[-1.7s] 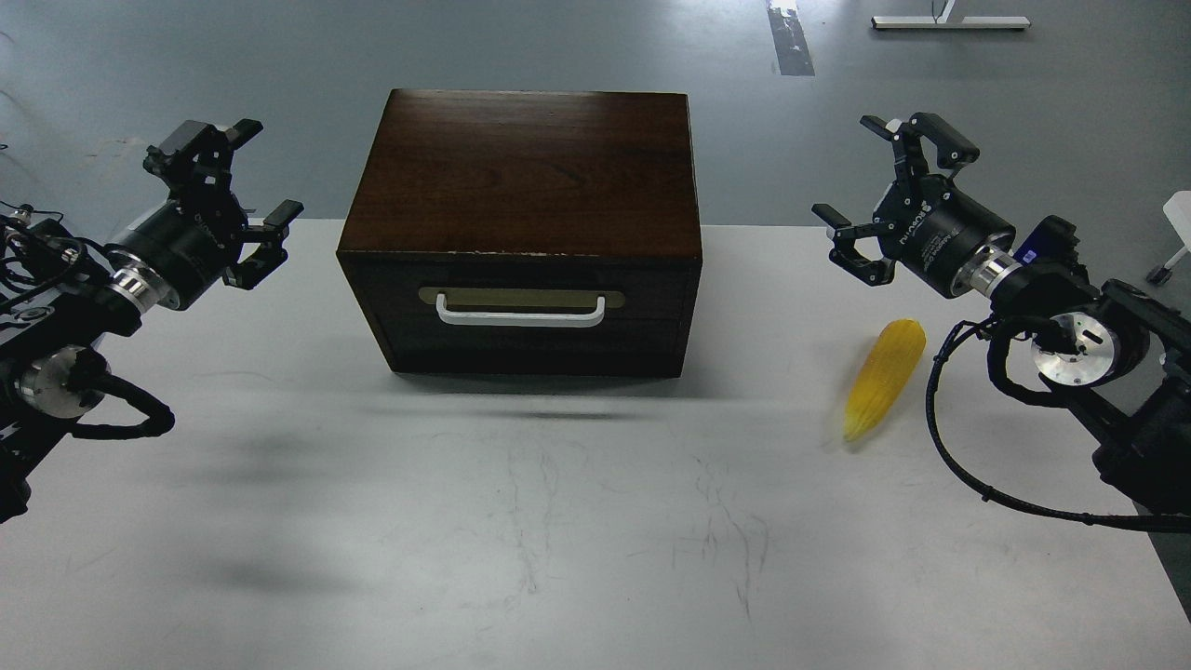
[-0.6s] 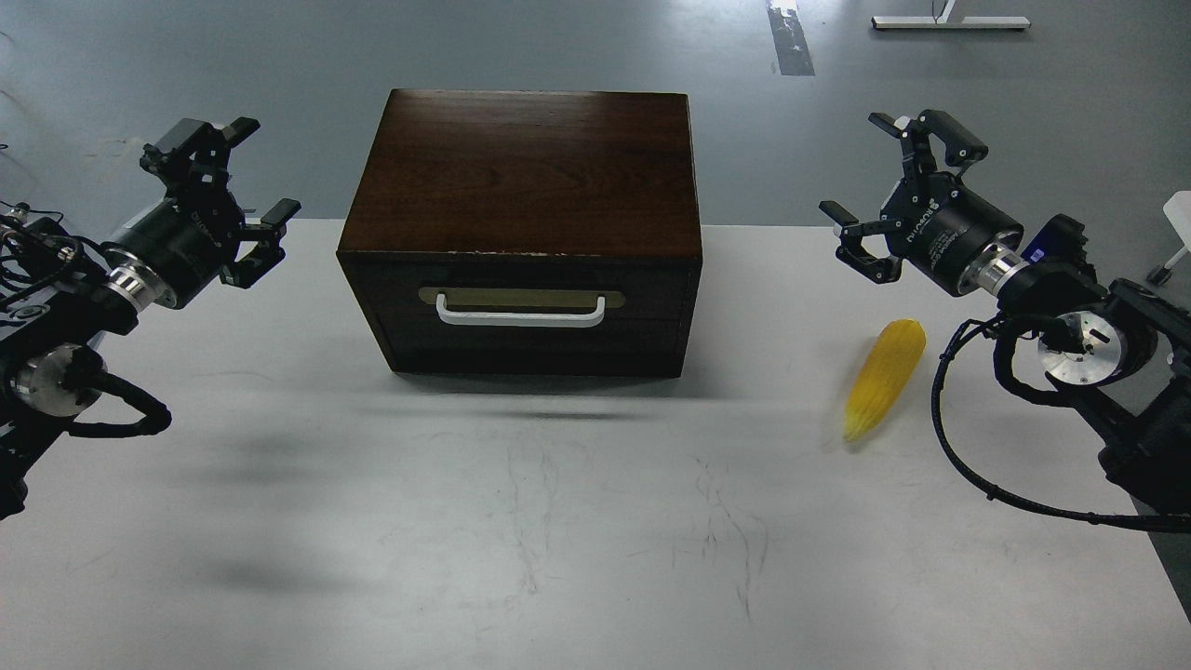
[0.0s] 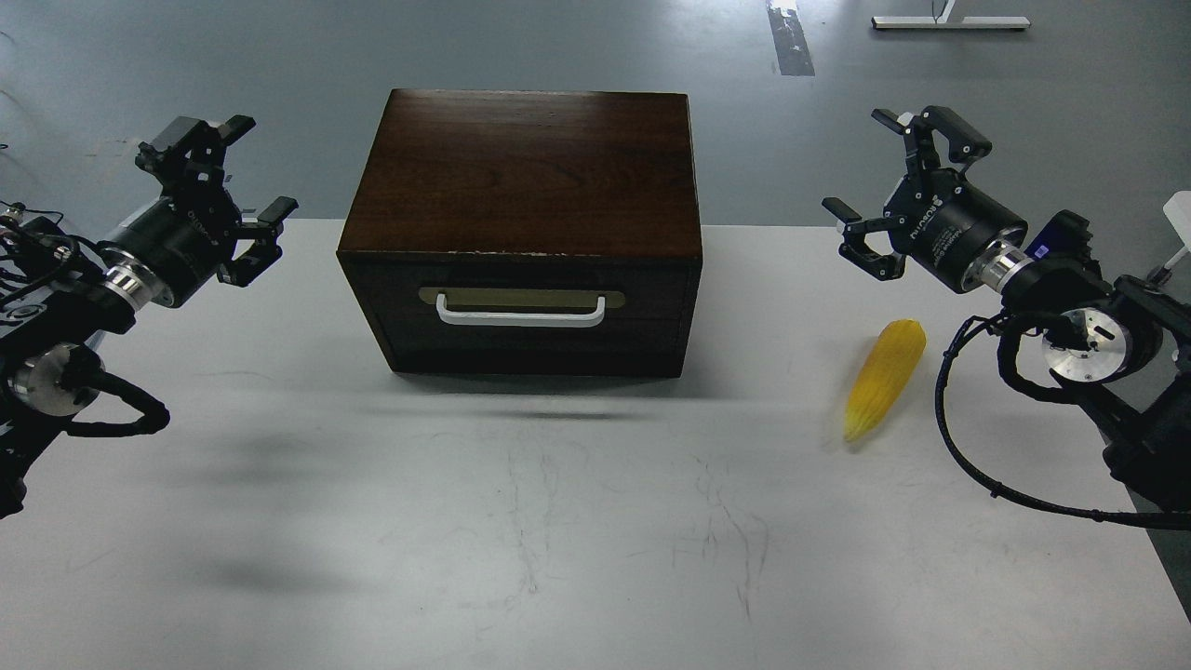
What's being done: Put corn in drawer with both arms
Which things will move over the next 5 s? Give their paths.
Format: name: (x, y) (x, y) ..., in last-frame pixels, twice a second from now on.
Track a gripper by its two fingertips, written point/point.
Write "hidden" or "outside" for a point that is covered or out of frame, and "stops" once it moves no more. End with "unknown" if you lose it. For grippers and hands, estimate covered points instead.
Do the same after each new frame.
robot's left gripper: (236, 113)/(281, 188) (234, 113)/(280, 188) (184, 97)/(229, 172) (129, 6)/(104, 52) (328, 35)/outside (502, 252)/(460, 147) (550, 354)/(531, 254) (560, 382)/(546, 291) (568, 368)/(557, 279) (565, 382)/(555, 296) (546, 378)/(536, 296)
robot's right gripper: (879, 115)/(831, 196) (880, 116)/(832, 197) (885, 115)/(836, 196) (896, 114)/(847, 195) (907, 114)/(857, 194) (914, 113)/(863, 193) stops

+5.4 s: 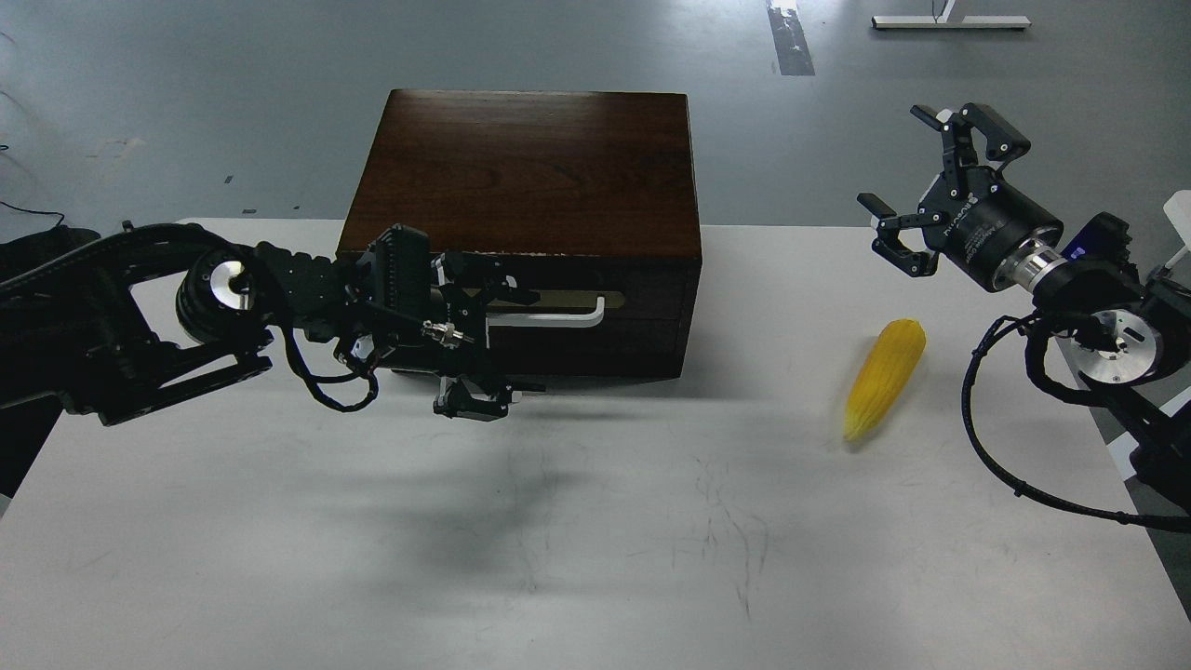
wooden drawer with white handle: (523, 307) (523, 307) (523, 307) (523, 307) (523, 307) (523, 307) (523, 307) (523, 310) (521, 315) (517, 324) (512, 334)
robot's left gripper: (540, 388)/(533, 305) (536, 397)/(536, 313) (537, 385)/(538, 303) (531, 390)/(533, 309) (521, 394)/(525, 313) (518, 400)/(524, 318) (511, 407)/(518, 325) (514, 416)/(522, 333) (515, 442)/(528, 357) (495, 473)/(510, 383) (482, 502)/(497, 410)

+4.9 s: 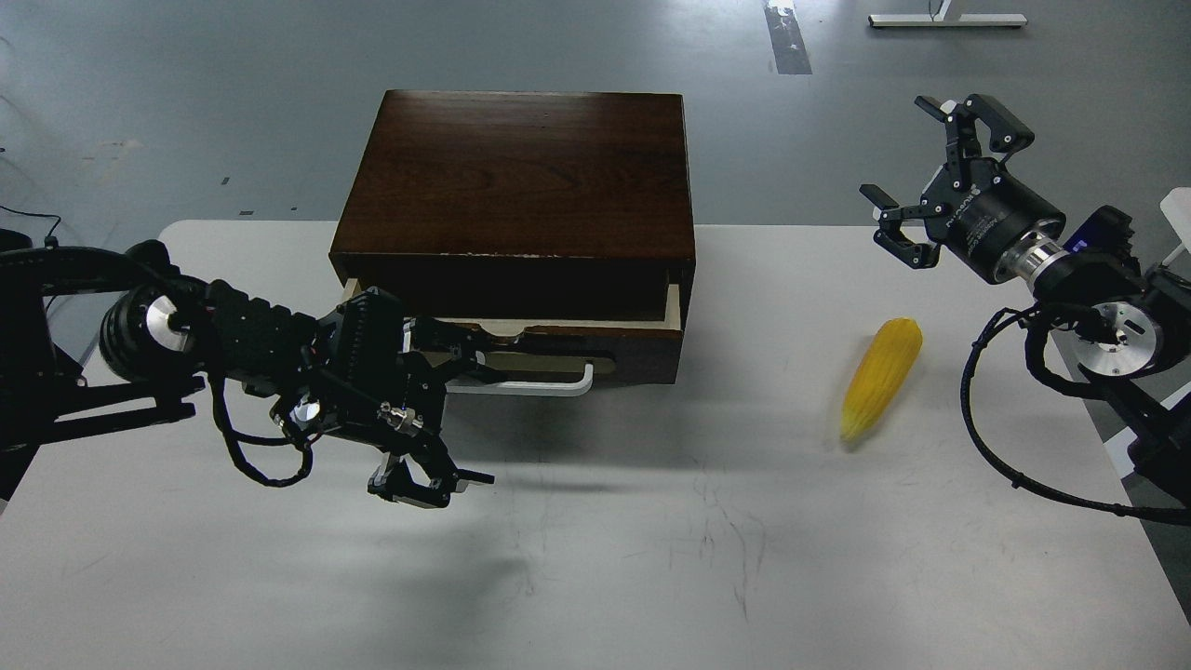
wooden drawer with white handle: (514, 331) (509, 341) (506, 350) stops
robot's left gripper: (484, 498)/(499, 406) (465, 524)/(480, 428) (450, 545)/(464, 447) (441, 558)/(453, 459) (437, 565)/(449, 466) (438, 543)/(447, 444) (454, 456)/(458, 352) (491, 236)/(453, 136) outside outside/(282, 49) (221, 33)/(267, 112)
robot's right gripper: (921, 102)/(868, 183) (924, 103)/(871, 184) (920, 103)/(867, 184) (920, 97)/(868, 179) (925, 98)/(873, 179) (931, 99)/(879, 179) (936, 93)/(883, 174) (938, 92)/(886, 173) (926, 71)/(869, 153) (932, 48)/(868, 131) (936, 64)/(877, 147)

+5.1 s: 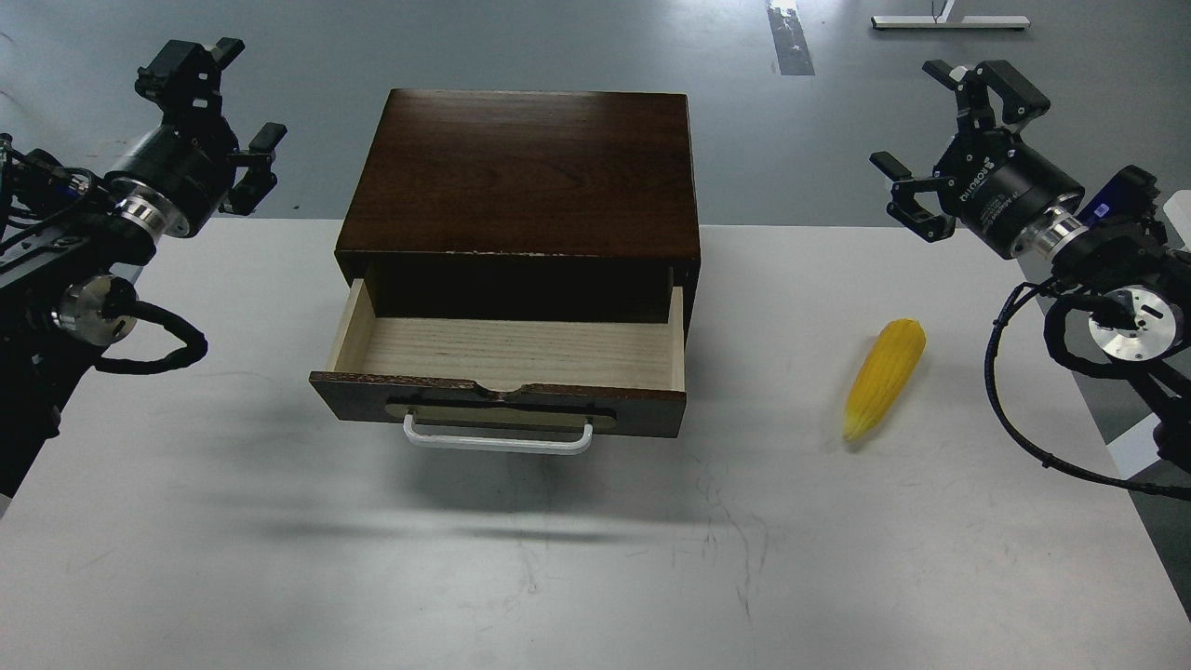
yellow corn cob: (884, 378) (884, 378) (884, 378) (884, 378) (884, 378) (884, 378) (890, 380) (907, 333) (865, 217) (697, 213) (552, 225)
robot's right gripper: (932, 66)/(882, 151) (923, 139)/(962, 166) (988, 248)/(1051, 282) (942, 319)/(1001, 360) (909, 318)/(971, 352) (865, 340)/(919, 368) (883, 367)/(908, 379) (900, 363)/(900, 363) (880, 121)/(880, 121) (648, 95)/(648, 95) (550, 255)/(550, 255)

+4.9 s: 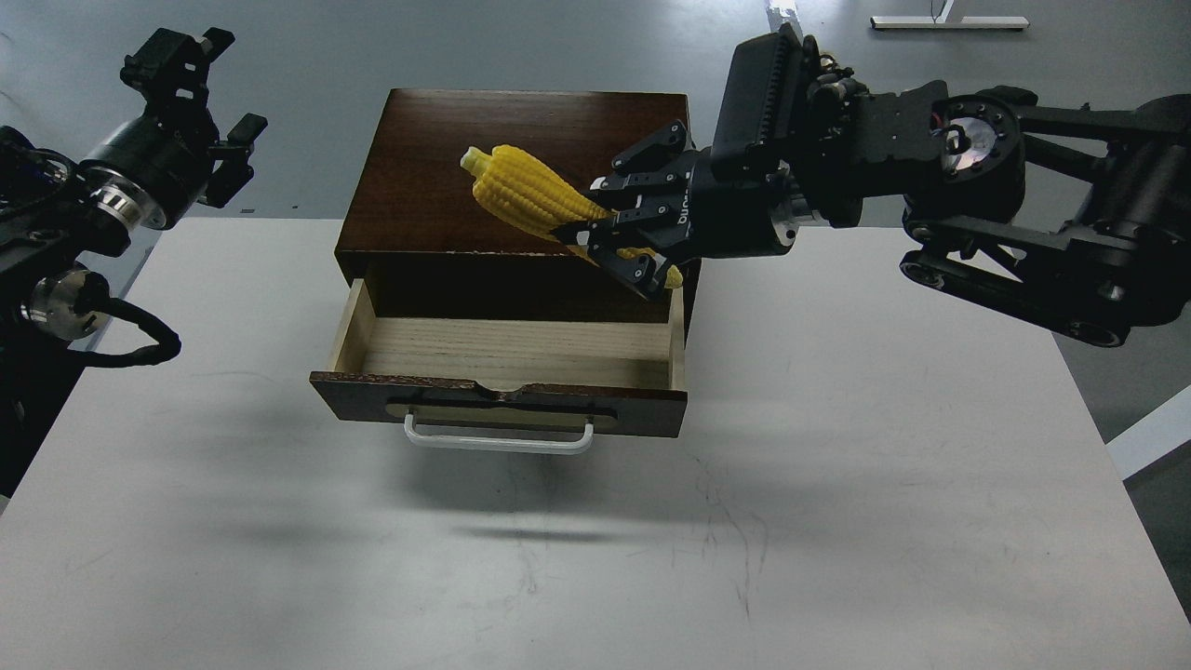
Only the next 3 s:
yellow corn cob: (558, 210) (521, 294) (515, 302) (519, 325) (509, 358) (507, 364) (506, 367)
robot's left gripper: (212, 26)/(249, 105) (203, 22)/(241, 102) (197, 20)/(236, 100) (201, 17)/(240, 97) (196, 14)/(236, 95) outside/(228, 81) outside/(236, 79)
robot's right gripper: (568, 231)/(568, 231) (525, 315)/(525, 315) (523, 346)/(537, 277) (530, 354)/(551, 268) (484, 243)/(531, 175) outside/(701, 60) (847, 15)/(808, 109)

